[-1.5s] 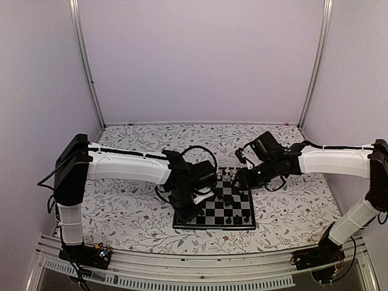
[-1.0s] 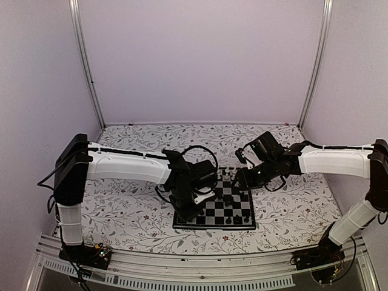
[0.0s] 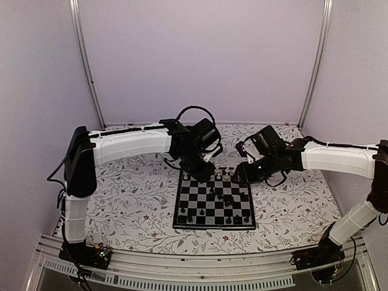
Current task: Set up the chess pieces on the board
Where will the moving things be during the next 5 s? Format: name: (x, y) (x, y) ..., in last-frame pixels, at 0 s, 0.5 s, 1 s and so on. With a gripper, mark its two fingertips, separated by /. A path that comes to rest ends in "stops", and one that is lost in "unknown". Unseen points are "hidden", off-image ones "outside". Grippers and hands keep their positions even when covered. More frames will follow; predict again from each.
black pawn: (212, 190) (212, 190) (212, 190) (211, 188) (197, 187) (206, 196) (214, 205) (219, 210) stops
robot's left gripper: (201, 176)/(208, 181) (207, 183)/(214, 187) (209, 185)/(215, 188) (210, 187)/(211, 188) (198, 188)/(199, 189) (212, 205)/(213, 206) (219, 209)/(220, 210) (219, 209)/(220, 211) (219, 208)/(221, 212) (207, 180)/(211, 184) (209, 187)/(214, 192)
robot's right gripper: (232, 181)/(240, 180) (235, 177)/(243, 176) (235, 178)/(243, 177) (235, 179)/(243, 178) (235, 179)/(243, 178) (239, 180)/(247, 179) (253, 182)/(262, 182) (254, 184)/(263, 185) stops

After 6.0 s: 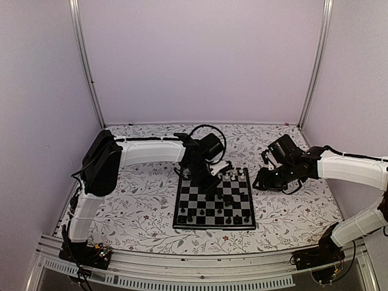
black pawn: (210, 195) (202, 195) (200, 192) (200, 189) (200, 186) (201, 185) stops
black pawn: (227, 198) (227, 198) (227, 201) (227, 206) (228, 210) stops
robot's left gripper: (213, 193)/(214, 194) (222, 192)/(223, 193) (231, 205)/(231, 206) (230, 206)/(230, 208) (229, 210)/(230, 212) (229, 208)/(232, 212) (220, 168)/(224, 171) (208, 165)/(212, 166) (206, 168)/(210, 169) stops
robot's right gripper: (253, 186)/(262, 187) (255, 185)/(263, 186) (258, 187)/(267, 188) (260, 188)/(269, 189) (261, 189)/(269, 190) (259, 190)/(268, 191) (249, 189)/(257, 186) (240, 190)/(246, 185) (238, 195)/(244, 190) (237, 197)/(242, 192) (240, 198)/(245, 193)

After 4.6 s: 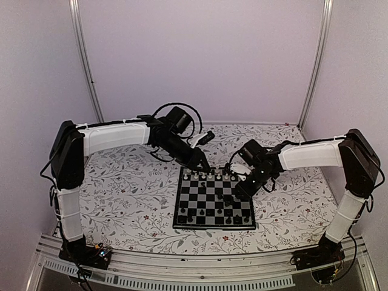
black pawn: (242, 195) (243, 196) (244, 196) (243, 196) (243, 196) (243, 196) (242, 193) (238, 186) (233, 178) (232, 175) (232, 174)
robot's left gripper: (205, 170)/(209, 171) (206, 170)/(210, 171) (208, 170)/(212, 170) (209, 170)/(213, 171) (210, 170)/(213, 171) (210, 170)/(213, 171) (209, 172)/(213, 173) (212, 170)/(216, 169) (222, 165)/(225, 163) (225, 167)/(227, 164) (230, 172)/(231, 170)
robot's right gripper: (237, 198)/(242, 193) (241, 198)/(245, 194) (243, 199)/(246, 196) (243, 198)/(247, 194) (242, 198)/(247, 194) (241, 198)/(245, 194) (240, 197)/(243, 194) (238, 188)/(240, 186) (232, 175)/(234, 174) stops

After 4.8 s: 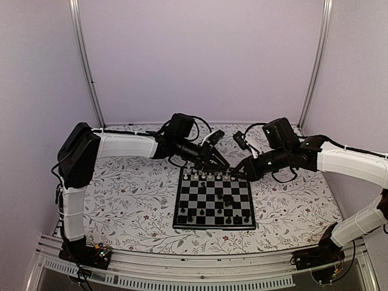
black pawn: (232, 175) (232, 173) (236, 171) (243, 189) (240, 206) (237, 208) (236, 211) stops
robot's left gripper: (227, 170)/(229, 167) (230, 171)/(231, 170) (234, 170)/(235, 169) (245, 191)/(247, 193) (242, 203)/(243, 206) (238, 205)/(239, 207) (237, 208)/(238, 211) (235, 210)/(237, 214) (236, 210)/(238, 214) (232, 182)/(236, 187) (197, 156)/(204, 158)
robot's right gripper: (231, 175)/(233, 173) (231, 174)/(233, 173) (245, 174)/(254, 169) (268, 172)/(284, 170) (266, 176)/(282, 174) (266, 175)/(282, 173) (266, 174)/(283, 172) (265, 174)/(281, 172) (264, 175)/(280, 173) (264, 170)/(280, 169) (241, 193)/(250, 191)

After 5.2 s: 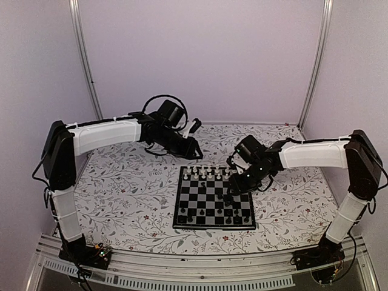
tall black chess piece: (229, 202) (229, 202) (230, 202) (231, 203) (232, 203) (233, 203) (235, 201) (238, 197) (241, 193) (240, 187) (229, 183)
robot's left gripper: (196, 157)/(202, 157) (196, 157)/(202, 158) (197, 159)/(204, 159) (198, 161)/(204, 161) (200, 160)/(206, 160) (206, 164)/(212, 163) (217, 167)/(221, 164) (223, 169)/(226, 166) (225, 174)/(228, 171) (227, 172)/(228, 171) (224, 173)/(225, 173)
robot's right gripper: (228, 194)/(238, 191) (227, 200)/(236, 197) (231, 202)/(238, 200) (233, 202)/(239, 200) (236, 202)/(242, 200) (240, 195)/(244, 193) (234, 182)/(237, 181) (233, 182)/(236, 180) (228, 180)/(232, 178) (227, 179)/(230, 177) (226, 179)/(236, 175)

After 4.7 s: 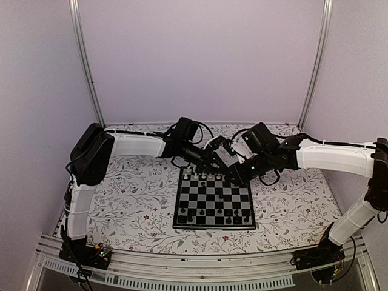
tall black chess piece: (238, 185) (221, 181) (212, 199) (205, 213) (202, 219) stops
robot's left gripper: (227, 172)/(228, 171) (218, 176)/(219, 176) (215, 197)/(216, 198) (209, 213)/(210, 214) (206, 215)/(207, 217) (202, 214)/(204, 216) (203, 211)/(206, 217) (198, 184)/(204, 191) (184, 162)/(192, 165) (182, 163)/(191, 165) (184, 167)/(192, 168)
robot's right gripper: (225, 180)/(231, 177) (235, 174)/(245, 169) (241, 186)/(251, 181) (243, 188)/(253, 184) (246, 192)/(256, 188) (248, 194)/(258, 191) (248, 194)/(258, 191) (239, 185)/(249, 182) (222, 193)/(232, 189) (217, 195)/(227, 191) (220, 198)/(227, 194)

